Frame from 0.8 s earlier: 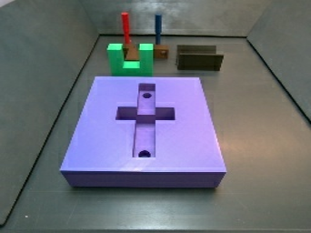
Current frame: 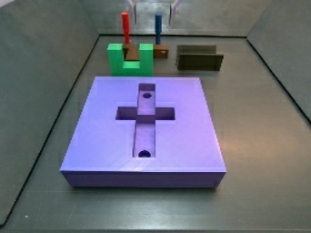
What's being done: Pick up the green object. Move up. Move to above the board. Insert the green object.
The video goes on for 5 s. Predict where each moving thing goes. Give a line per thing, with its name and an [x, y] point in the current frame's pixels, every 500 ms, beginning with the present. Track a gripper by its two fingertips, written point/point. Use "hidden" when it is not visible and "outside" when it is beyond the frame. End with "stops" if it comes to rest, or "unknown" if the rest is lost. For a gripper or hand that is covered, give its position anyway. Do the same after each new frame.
green U-shaped block: [131, 62] [131, 62] [131, 62] [131, 62] [129, 61] [129, 61] [129, 61] [130, 61] [129, 46] [122, 9] hidden
gripper: [170, 22]/[135, 21] [167, 33]/[132, 33] [163, 41]/[126, 40] [165, 53]/[130, 51] [155, 62]/[134, 61] [153, 60]/[138, 59] [153, 60]/[137, 60] [152, 62]/[136, 62] [152, 43]/[135, 43] outside outside

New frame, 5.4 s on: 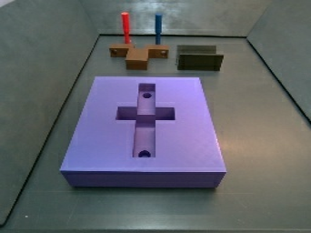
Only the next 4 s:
green U-shaped block: hidden [114, 0] [113, 11] [115, 31] [124, 54] [145, 71] [161, 83] [153, 89] [146, 92]
gripper: outside outside outside [149, 28]/[124, 26] [164, 48]/[137, 47] [184, 66]/[158, 66] [196, 80]/[172, 80] [186, 86]/[163, 86] [177, 89]/[154, 89]

